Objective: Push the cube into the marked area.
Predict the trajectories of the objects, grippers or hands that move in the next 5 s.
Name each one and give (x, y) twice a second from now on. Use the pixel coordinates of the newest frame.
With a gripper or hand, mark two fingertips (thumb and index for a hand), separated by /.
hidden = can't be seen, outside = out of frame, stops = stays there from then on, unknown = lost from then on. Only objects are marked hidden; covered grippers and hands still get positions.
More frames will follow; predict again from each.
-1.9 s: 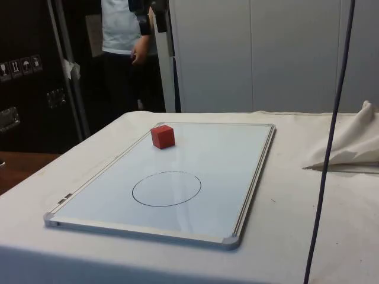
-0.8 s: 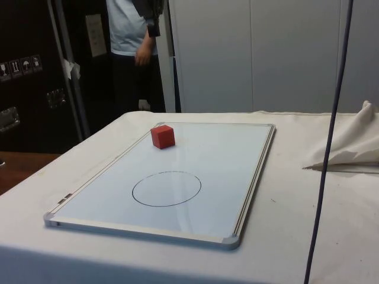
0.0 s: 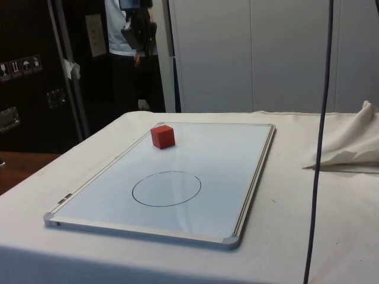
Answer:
robot gripper: (144, 67)/(147, 67) (151, 91)/(153, 91) (150, 101)/(153, 101) (151, 108)/(154, 107) (152, 114)/(155, 113) (155, 120)/(157, 119) (157, 123)/(159, 123) (157, 129)/(160, 129) (160, 130)/(163, 130) (166, 131)/(168, 130) (163, 132)/(165, 131)
human hand on the left: outside outside outside outside outside outside outside outside (72, 3)/(63, 5) (85, 47)/(78, 49) (93, 45)/(86, 45)
human hand on the right: (134, 60)/(136, 66) outside outside outside outside outside outside outside outside (137, 69)/(140, 75) (124, 63)/(128, 68)

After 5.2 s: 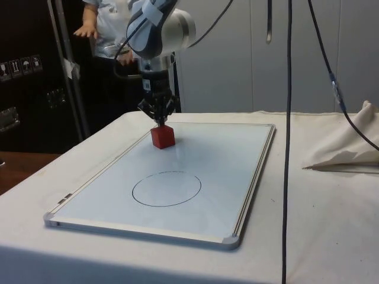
red cube: (163, 137) (163, 138) (165, 141) (167, 144) (169, 147) (166, 153) (161, 160) (157, 168) (155, 176) stops
robot gripper: (160, 132)/(163, 131) (160, 136)/(162, 135) (161, 140)/(163, 139) (166, 142)/(168, 141) (171, 145)/(173, 144) (166, 151)/(168, 150) (161, 158)/(163, 157) (156, 165)/(158, 164) (151, 173)/(153, 171) (148, 168)/(151, 167) (145, 154)/(148, 153)
human hand on the left: (96, 38)/(88, 37) (100, 36)/(93, 36) (101, 34)/(95, 34) (100, 33)/(94, 33) (98, 32)/(94, 33) (82, 21)/(84, 28) (81, 13)/(83, 22) (87, 8)/(87, 16) (94, 9)/(95, 16) (99, 14)/(102, 19) outside
human hand on the right: (118, 60)/(121, 65) outside outside outside (114, 16)/(101, 30) (111, 22)/(102, 28) (108, 19)/(101, 23) (104, 10)/(97, 14) (105, 10)/(99, 15) outside outside

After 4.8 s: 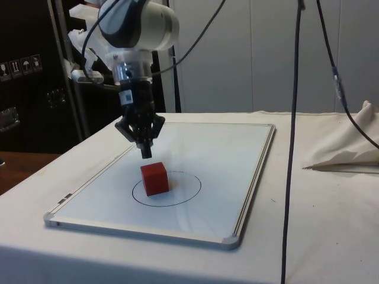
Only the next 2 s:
robot gripper: (146, 158)/(148, 157) (144, 148)/(147, 147) (145, 142)/(148, 142) (146, 135)/(149, 134) (147, 131)/(150, 130)

